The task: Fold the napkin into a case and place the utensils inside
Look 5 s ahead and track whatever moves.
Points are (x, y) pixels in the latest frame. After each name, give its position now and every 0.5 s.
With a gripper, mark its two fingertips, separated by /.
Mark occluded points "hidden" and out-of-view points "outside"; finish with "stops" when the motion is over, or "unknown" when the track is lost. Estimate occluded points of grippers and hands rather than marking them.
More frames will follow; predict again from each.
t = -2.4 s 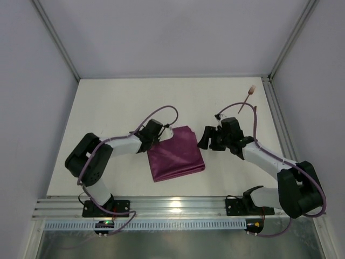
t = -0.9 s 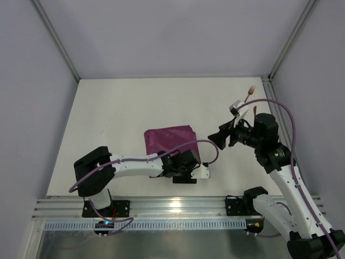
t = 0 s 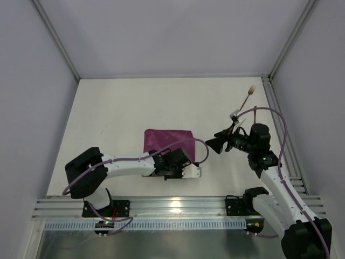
purple cloth napkin: (169, 154) (164, 155) (162, 155) (163, 155) (162, 156) (161, 156) (161, 156) (161, 156) (161, 156) (161, 155) (163, 153)
robot's left gripper: (174, 172)/(174, 172) (162, 173)/(162, 173) (161, 173)/(161, 173) (162, 174)/(162, 174) (159, 176)/(159, 176) (160, 173)/(160, 173) (161, 174)/(161, 174) (161, 174)/(161, 174) (161, 174)/(161, 174) (161, 173)/(161, 173) (160, 169)/(161, 176)
robot's right gripper: (206, 142)/(214, 135) (188, 172)/(192, 157) (185, 179)/(190, 164) (177, 185)/(181, 170) (172, 184)/(175, 172) (175, 186)/(179, 173) (173, 185)/(178, 171) (172, 181)/(177, 169) (171, 180)/(177, 168) (172, 174)/(174, 172) (172, 172)/(172, 172)

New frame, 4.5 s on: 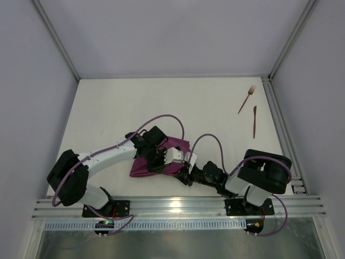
purple cloth napkin: (161, 155) (163, 153) (165, 151) (167, 149) (167, 152) (168, 156) (170, 157) (171, 157) (170, 160) stops
robot's left gripper: (161, 173)/(161, 173) (160, 169)/(161, 176) (156, 164)/(158, 176) (147, 158)/(149, 163) (139, 159)/(141, 162) (139, 169)/(139, 169) (146, 171)/(146, 171) (146, 164)/(148, 170) (146, 169)/(146, 169) (147, 169)/(147, 169) (148, 162)/(150, 166)
robot's right gripper: (172, 174)/(174, 172) (172, 172)/(172, 172) (173, 165)/(173, 165) (174, 164)/(174, 164) (175, 164)/(175, 164) (176, 170)/(176, 170) (182, 171)/(182, 171) (185, 174)/(185, 174) stops

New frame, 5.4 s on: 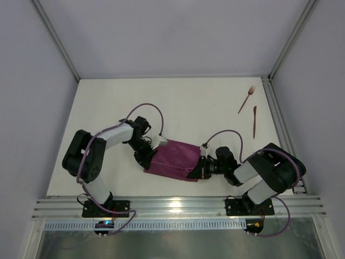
purple cloth napkin: (175, 160) (176, 160) (178, 161) (178, 161) (178, 159) (179, 159) (180, 157) stops
robot's left gripper: (148, 168)/(148, 169) (143, 173)/(143, 173) (151, 166)/(152, 166) (148, 166)/(150, 172) (152, 164)/(154, 169) (151, 167)/(151, 167) (156, 160)/(156, 160) (156, 154)/(159, 158) (158, 130)/(164, 136) (165, 140)/(168, 142) (163, 143)/(163, 143)
robot's right gripper: (187, 176)/(187, 176) (186, 178)/(186, 178) (191, 178)/(191, 178) (192, 179)/(192, 179) (192, 175)/(192, 175) (193, 174)/(193, 174) (195, 172)/(195, 172) (195, 170)/(195, 170) (197, 174)/(197, 174) (197, 175)/(197, 175) (197, 171)/(197, 171)

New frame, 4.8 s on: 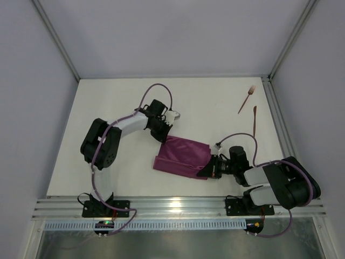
purple cloth napkin: (183, 157) (181, 156) (181, 154) (182, 153) (182, 152) (182, 152) (182, 152) (182, 152) (183, 152) stops
robot's left gripper: (165, 142)/(165, 142) (160, 145)/(160, 145) (160, 145)/(160, 145) (159, 145)/(159, 145) (158, 144)/(159, 145) (155, 139)/(160, 145) (168, 146)/(169, 150) (167, 156)/(168, 159) (163, 158)/(164, 161) (164, 157)/(165, 160) (165, 155)/(166, 159)
robot's right gripper: (197, 174)/(197, 174) (198, 167)/(198, 167) (196, 159)/(196, 159) (200, 161)/(200, 161) (200, 159)/(200, 159) (199, 161)/(199, 161) (199, 161)/(199, 161) (199, 161)/(199, 161) (198, 160)/(200, 161) (203, 154)/(211, 155) (197, 154)/(197, 154)

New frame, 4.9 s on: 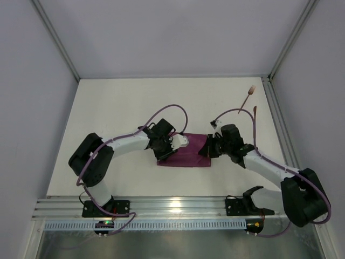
robot's left gripper: (164, 156)/(166, 159) (166, 154)/(167, 158) (165, 145)/(168, 153) (160, 150)/(164, 157) (163, 154)/(163, 154) (163, 154)/(163, 154) (163, 152)/(163, 152) (160, 143)/(165, 148) (166, 158)/(167, 159) (167, 157)/(167, 158) (162, 127)/(168, 132)
robot's right gripper: (199, 153)/(199, 153) (195, 155)/(195, 155) (196, 154)/(196, 154) (196, 154)/(196, 154) (196, 154)/(196, 154) (197, 150)/(197, 150) (184, 153)/(184, 153) (185, 157)/(185, 157) (185, 157)/(185, 157) (188, 157)/(188, 157) (189, 158)/(189, 158)

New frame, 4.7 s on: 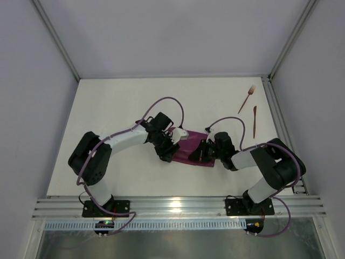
purple cloth napkin: (189, 147) (188, 148) (188, 148) (187, 148) (185, 148) (183, 149) (182, 148) (182, 149) (182, 150) (184, 149) (185, 148)
robot's left gripper: (168, 155)/(171, 161) (165, 130)/(173, 135) (169, 131)/(174, 134) (173, 139)/(173, 139) (171, 142)/(171, 142) (170, 146)/(171, 146) (172, 146)/(173, 149) (174, 160)/(174, 162) (173, 165)/(173, 167) (173, 163)/(173, 164) (173, 163)/(173, 165)
robot's right gripper: (189, 157)/(189, 157) (188, 158)/(188, 158) (188, 158)/(188, 158) (188, 158)/(188, 158) (187, 157)/(187, 157) (187, 156)/(187, 156) (186, 153)/(186, 153) (186, 151)/(186, 151) (187, 150)/(187, 150) (198, 143)/(200, 143) (198, 122)/(208, 123)

